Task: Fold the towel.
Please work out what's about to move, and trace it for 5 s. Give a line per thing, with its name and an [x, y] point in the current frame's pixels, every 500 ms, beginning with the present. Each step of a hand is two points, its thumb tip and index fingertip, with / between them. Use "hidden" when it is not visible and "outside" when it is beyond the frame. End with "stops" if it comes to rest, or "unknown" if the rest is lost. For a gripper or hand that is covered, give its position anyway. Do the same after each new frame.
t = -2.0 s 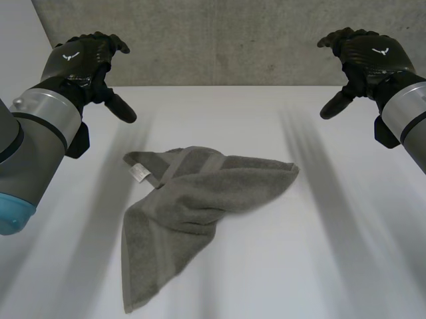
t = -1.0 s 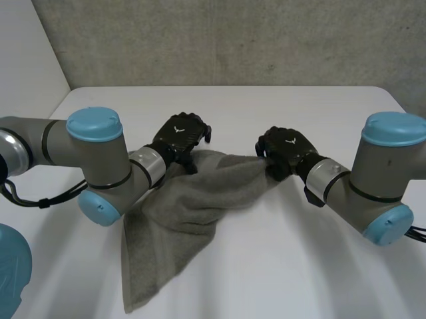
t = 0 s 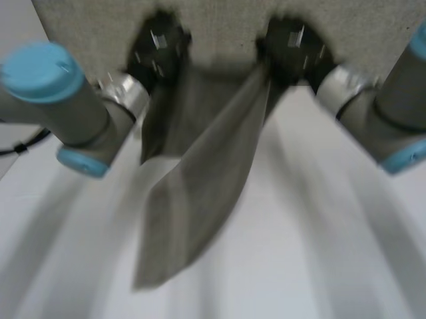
grey towel: [201, 159] [243, 153] [232, 205] [230, 206] [230, 206] [230, 206] [230, 206] [230, 207] [230, 207] [234, 201] [236, 195]
left robot hand: [174, 76]/[185, 61] [155, 132]/[167, 114] [153, 207]/[175, 176] [148, 217]/[176, 180] [145, 228]/[176, 189] [178, 253]/[214, 219] [201, 267]/[228, 242] [205, 272]/[232, 248] [200, 268]/[222, 248] [189, 232]/[206, 214] [176, 199]/[190, 184]
right robot hand: [272, 76]/[260, 59] [260, 169]/[242, 147] [285, 235]/[240, 182] [289, 222]/[245, 171] [272, 246]/[220, 201] [299, 252]/[252, 199] [313, 265]/[268, 211] [313, 269]/[269, 215] [313, 271]/[268, 216] [312, 268]/[268, 212] [295, 239]/[267, 202]

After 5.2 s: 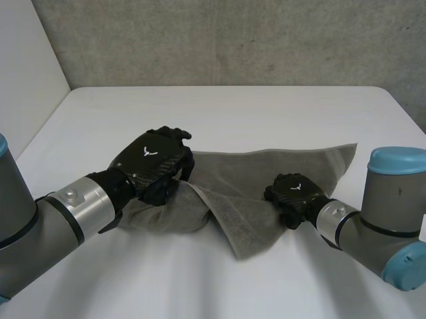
grey towel: [236, 194] [238, 175] [226, 186] [223, 186] [223, 184] [222, 183] [222, 182] [223, 183] [227, 184] [233, 185] [239, 186]
left robot hand: [172, 191]/[184, 179] [162, 174]/[172, 167] [161, 171]/[172, 162] [154, 159]/[165, 150] [152, 156]/[161, 147] [151, 154]/[159, 145] [152, 155]/[159, 146] [151, 156]/[159, 147] [156, 160]/[164, 151] [163, 165]/[171, 156] [170, 170]/[178, 162]
right robot hand: [284, 221]/[267, 197] [266, 130]/[250, 114] [283, 177]/[258, 131] [277, 222]/[250, 180] [255, 230]/[230, 191] [244, 215]/[223, 181] [254, 202]/[233, 169] [262, 196]/[245, 170] [283, 203]/[263, 171] [306, 212]/[283, 171] [330, 221]/[302, 171]

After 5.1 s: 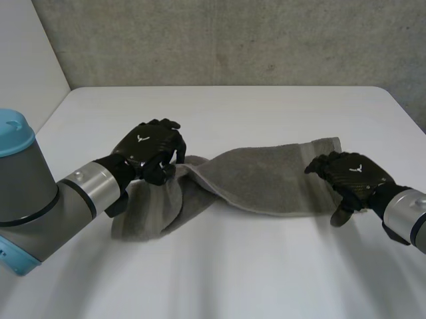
grey towel: [240, 186] [233, 182] [231, 181] [236, 187] [241, 192] [246, 194] [246, 194] [241, 187] [233, 170] [234, 169] [237, 168]
left robot hand: [171, 171]/[180, 163] [173, 153]/[181, 144] [167, 157]/[176, 147] [168, 176]/[179, 155] [169, 195]/[182, 164] [183, 210]/[197, 178] [187, 203]/[200, 180] [167, 180]/[178, 164] [150, 174]/[161, 157] [143, 184]/[153, 167] [138, 188]/[147, 171]
right robot hand: [335, 223]/[306, 171] [307, 209]/[292, 172] [303, 190]/[297, 171] [315, 197]/[305, 181] [327, 204]/[314, 190] [331, 208]/[318, 195] [330, 208]/[315, 196] [323, 203]/[306, 190] [310, 191]/[293, 176] [320, 200]/[310, 185] [347, 195]/[338, 183]

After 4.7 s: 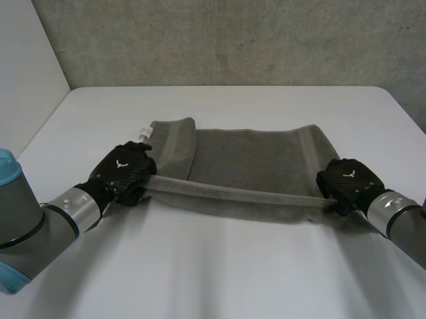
grey towel: [237, 173] [237, 164] [242, 167] [243, 182] [243, 180] [243, 173] [240, 176] [240, 187] stops
left robot hand: [143, 191]/[152, 175] [134, 186]/[143, 169] [123, 173]/[133, 154] [130, 205]/[140, 184] [112, 194]/[122, 176] [88, 172]/[97, 158] [87, 153]/[97, 143] [114, 155]/[124, 145] [128, 159]/[141, 139] [130, 184]/[149, 144] [129, 208]/[150, 162]
right robot hand: [331, 208]/[325, 195] [357, 186]/[347, 175] [385, 137]/[377, 127] [380, 159]/[372, 150] [390, 156]/[381, 147] [402, 147]/[393, 138] [398, 139]/[388, 131] [365, 150]/[354, 140] [352, 156]/[337, 135] [361, 177]/[340, 137] [357, 192]/[334, 150]

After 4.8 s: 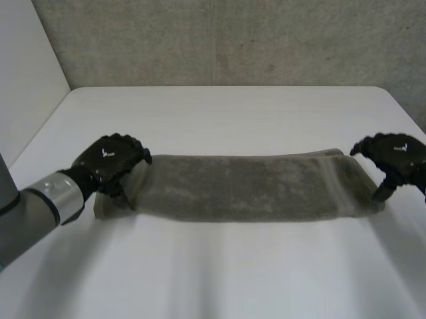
grey towel: [240, 187] [244, 189] [249, 191] [253, 192] [252, 194] [252, 196] [265, 201] [270, 209] [258, 212] [249, 215] [252, 216]
left robot hand: [129, 207]/[150, 161] [128, 209]/[150, 164] [127, 212]/[150, 166] [126, 215]/[150, 169] [160, 209]/[186, 162] [195, 203]/[222, 155] [194, 215]/[220, 169] [190, 215]/[216, 167] [195, 195]/[217, 144] [202, 191]/[220, 139] [215, 235]/[226, 189]
right robot hand: [375, 199]/[351, 154] [330, 182]/[308, 145] [285, 165]/[265, 136] [240, 148]/[222, 128] [283, 189]/[265, 169] [327, 229]/[308, 210] [346, 219]/[334, 208] [315, 174]/[299, 159] [294, 202]/[264, 163] [278, 227]/[241, 169] [280, 237]/[257, 184]

